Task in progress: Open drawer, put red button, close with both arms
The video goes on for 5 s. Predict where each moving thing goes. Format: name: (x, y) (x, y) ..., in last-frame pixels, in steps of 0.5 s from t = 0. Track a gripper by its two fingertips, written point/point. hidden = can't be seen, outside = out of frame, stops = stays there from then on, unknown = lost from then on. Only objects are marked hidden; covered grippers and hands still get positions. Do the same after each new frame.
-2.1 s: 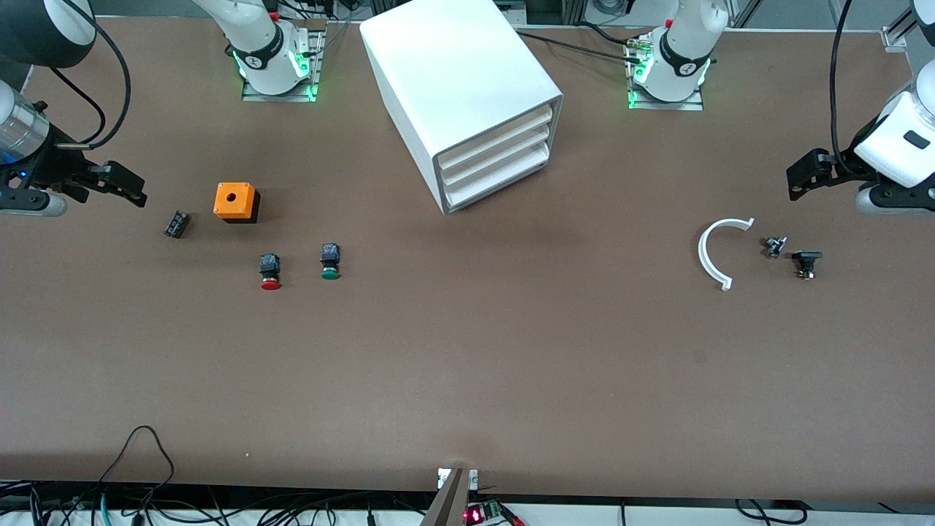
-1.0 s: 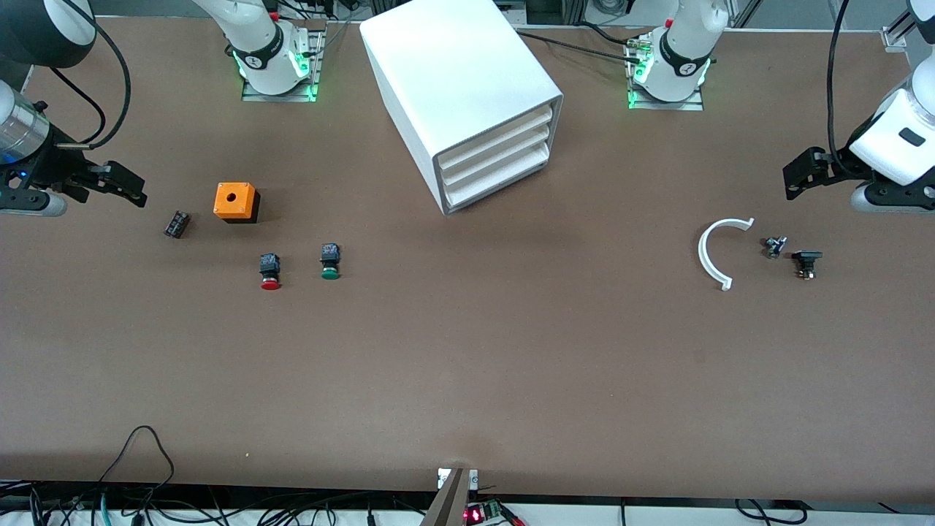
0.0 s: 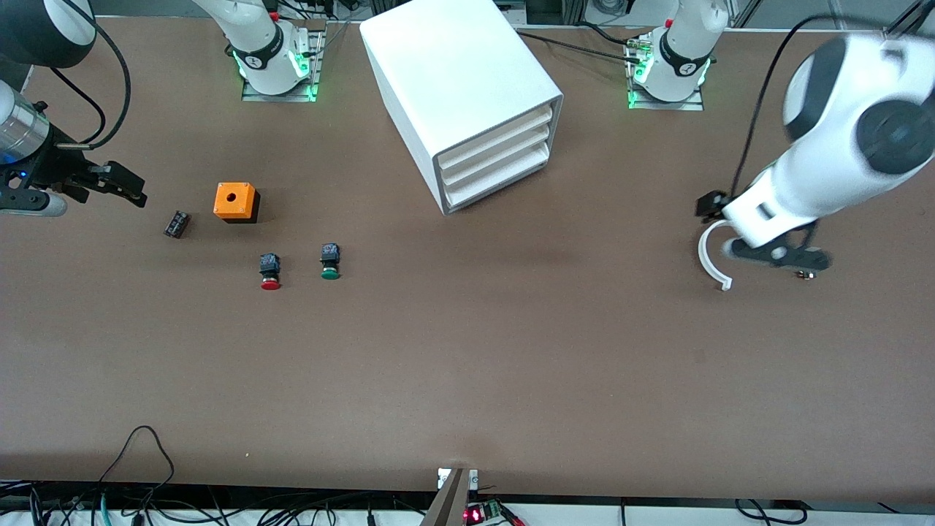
red push button: (270, 270) (270, 270) (270, 270) (270, 270) (270, 270) (270, 270) (270, 270) (272, 271) (269, 277) (271, 289) (331, 276)
white drawer: (473, 113) (473, 113) (473, 113) (473, 113) (473, 113) (496, 151) (514, 181) stops
robot's left gripper: (704, 218)/(758, 226) (620, 214)/(657, 223) (557, 172)/(580, 183) (510, 146)/(531, 156) (499, 141)/(509, 146) (523, 179)/(527, 181) (545, 210)/(553, 213) (578, 226)/(603, 241) (678, 233)/(712, 250) (749, 207)/(797, 222) (776, 201)/(834, 199)
robot's right gripper: (88, 199)/(141, 203) (129, 215)/(177, 216) (197, 259)/(242, 257) (234, 277)/(275, 277) (250, 269)/(287, 271) (254, 264)/(291, 263) (255, 265)/(291, 259) (261, 266)/(281, 262) (268, 273)/(284, 270) (251, 283)/(270, 278) (313, 278)/(332, 265)

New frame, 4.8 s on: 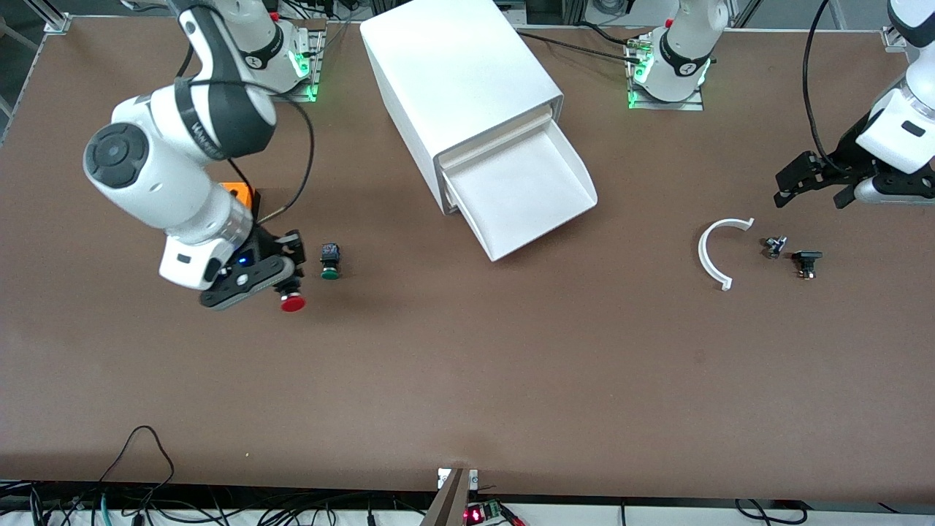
red push button: (289, 291) (415, 246) (490, 209) (505, 188) (510, 187) (514, 188) (517, 188) (517, 188) (517, 188) (517, 188) (511, 180)
robot's left gripper: (778, 204)/(833, 205) (770, 213)/(826, 207) (772, 220)/(827, 213) (772, 223)/(827, 215) (778, 226)/(831, 217) (779, 227)/(832, 218) (773, 235)/(826, 227) (749, 254)/(799, 246) (644, 285)/(684, 269) (583, 283)/(619, 265) (543, 252)/(578, 237)
robot's right gripper: (278, 284)/(298, 274) (401, 250)/(413, 232) (473, 227)/(473, 208) (496, 207)/(490, 190) (499, 200)/(492, 184) (505, 203)/(498, 188) (515, 206)/(506, 174) (494, 221)/(491, 179) (354, 271)/(397, 234) (263, 258)/(315, 263) (138, 249)/(189, 267)

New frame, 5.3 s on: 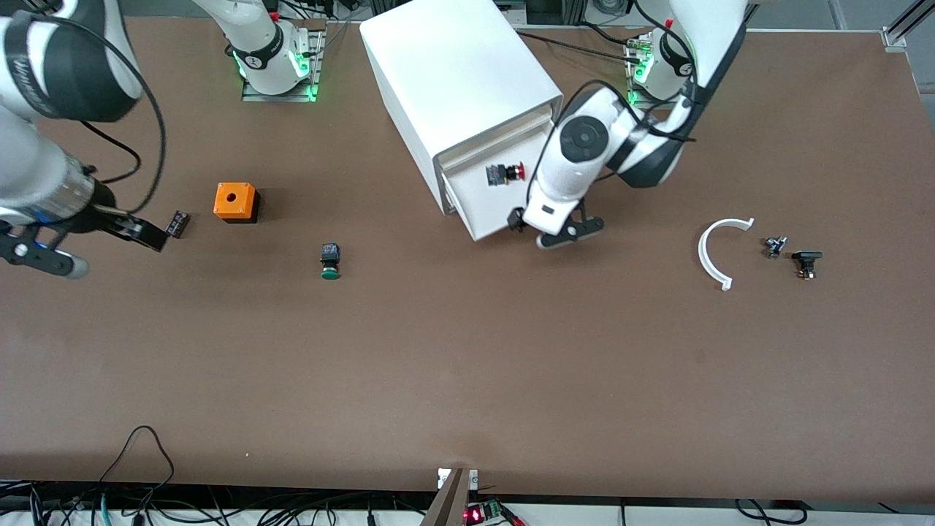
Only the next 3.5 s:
white drawer: (504, 168) (476, 118) stops
robot's left gripper: (519, 227)/(556, 215) (495, 183)/(533, 177) (494, 180)/(532, 175) (586, 260)/(621, 241) (672, 284)/(709, 264) (738, 244)/(784, 229) (759, 208)/(812, 194) (801, 200)/(865, 208)
robot's right gripper: (104, 225)/(157, 245) (61, 204)/(115, 215) (83, 176)/(136, 183) (80, 176)/(134, 181) (85, 178)/(138, 182) (85, 178)/(138, 182) (87, 177)/(140, 180) (78, 176)/(132, 179)

